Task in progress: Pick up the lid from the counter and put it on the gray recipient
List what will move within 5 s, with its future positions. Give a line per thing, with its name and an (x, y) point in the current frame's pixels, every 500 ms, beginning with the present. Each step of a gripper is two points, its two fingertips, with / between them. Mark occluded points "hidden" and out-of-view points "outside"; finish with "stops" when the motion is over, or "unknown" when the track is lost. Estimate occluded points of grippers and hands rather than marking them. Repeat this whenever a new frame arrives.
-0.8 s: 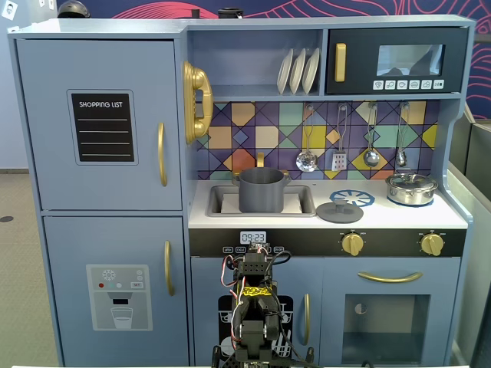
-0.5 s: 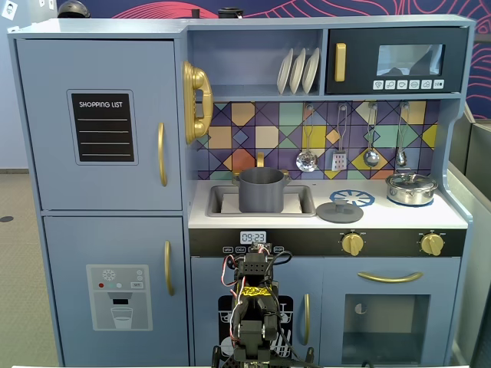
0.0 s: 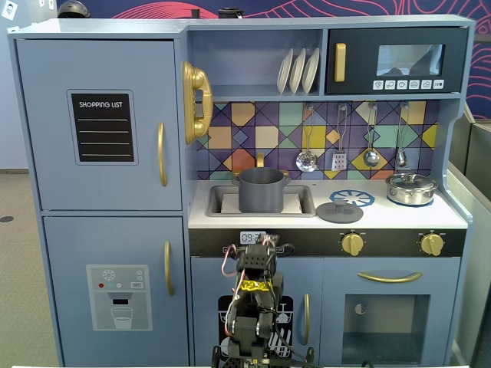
gray pot lid: (340, 212) (340, 212) (340, 212) (340, 212) (340, 212) (341, 212) (337, 208) (309, 188) (281, 167) (268, 164) (264, 170)
black robot gripper: (272, 273)/(267, 273) (302, 225)/(295, 225) (327, 216)/(314, 216) (341, 210)/(325, 210) (346, 207)/(331, 207) (348, 204)/(336, 204) (340, 199)/(332, 199) (312, 179)/(304, 179) (284, 160)/(276, 160) (271, 156)/(263, 156) (269, 163)/(260, 163)

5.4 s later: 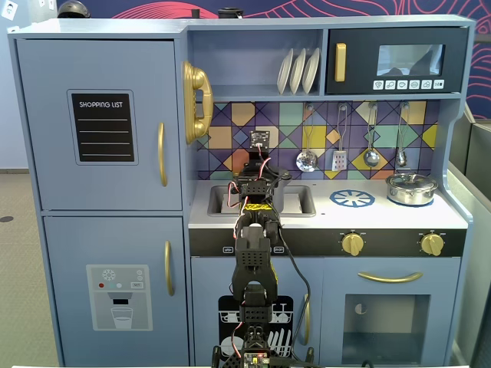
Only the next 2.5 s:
black robot gripper: (271, 166)/(255, 166) (269, 201)/(257, 201) (268, 235)/(259, 235) (266, 264)/(260, 264) (263, 271)/(258, 271) (261, 278)/(257, 278)

